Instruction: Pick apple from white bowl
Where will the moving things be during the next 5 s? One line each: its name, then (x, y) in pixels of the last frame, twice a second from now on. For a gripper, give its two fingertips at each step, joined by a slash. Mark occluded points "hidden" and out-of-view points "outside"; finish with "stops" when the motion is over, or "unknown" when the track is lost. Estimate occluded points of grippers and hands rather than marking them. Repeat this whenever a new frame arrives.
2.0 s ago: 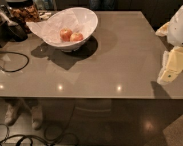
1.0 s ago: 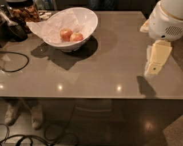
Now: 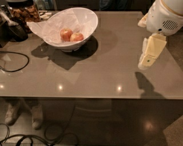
robot gripper: (142, 68)/(139, 25) (135, 59)/(133, 19) (128, 50)/(127, 13) (118, 45)/(118, 10) (109, 40)/(110, 7) (99, 36)/(100, 4) (95, 34)/(95, 3) (89, 31)/(90, 2) (86, 30)/(88, 2) (83, 30)/(86, 3) (81, 30)/(84, 4)

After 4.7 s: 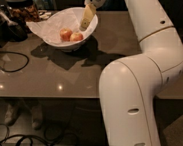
robot gripper: (82, 30)/(85, 3) (80, 30)/(84, 5) (80, 30)/(83, 6) (79, 31)/(83, 6) (79, 32)/(82, 7) (78, 32)/(82, 7) (78, 33)/(82, 8) (77, 34)/(80, 9) (76, 34)/(79, 9) (75, 36)/(78, 12) (75, 38)/(78, 13)

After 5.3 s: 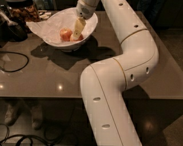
robot gripper: (75, 39)/(78, 14) (76, 40)/(78, 16) (76, 42)/(79, 18) (76, 43)/(79, 19) (76, 43)/(79, 20) (76, 43)/(79, 23) (77, 43)/(79, 27) (77, 41)/(78, 33) (77, 41)/(78, 33) (76, 41)/(77, 33) (74, 40)/(76, 32)

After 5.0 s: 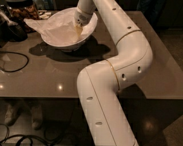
robot gripper: (74, 40)/(76, 32) (74, 41)/(76, 32) (74, 41)/(76, 33) (74, 41)/(76, 32) (74, 42)/(76, 30) (73, 43)/(77, 27) (73, 44)/(76, 29) (73, 43)/(76, 31) (73, 43)/(76, 33) stops

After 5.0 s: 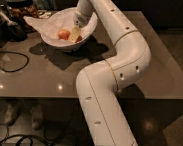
red-yellow apple: (75, 39) (74, 39) (74, 39) (74, 39) (73, 37) (73, 36) (72, 34) (69, 32) (66, 29) (64, 28) (62, 27)
robot gripper: (71, 42)/(75, 34) (71, 43)/(74, 34) (70, 43)/(74, 34) (70, 43)/(74, 34) (71, 41)/(74, 33) (71, 38)/(74, 31) (70, 36)/(73, 29) (67, 34)/(70, 27) (64, 32)/(67, 24) (62, 31)/(64, 22) (61, 30)/(63, 21)

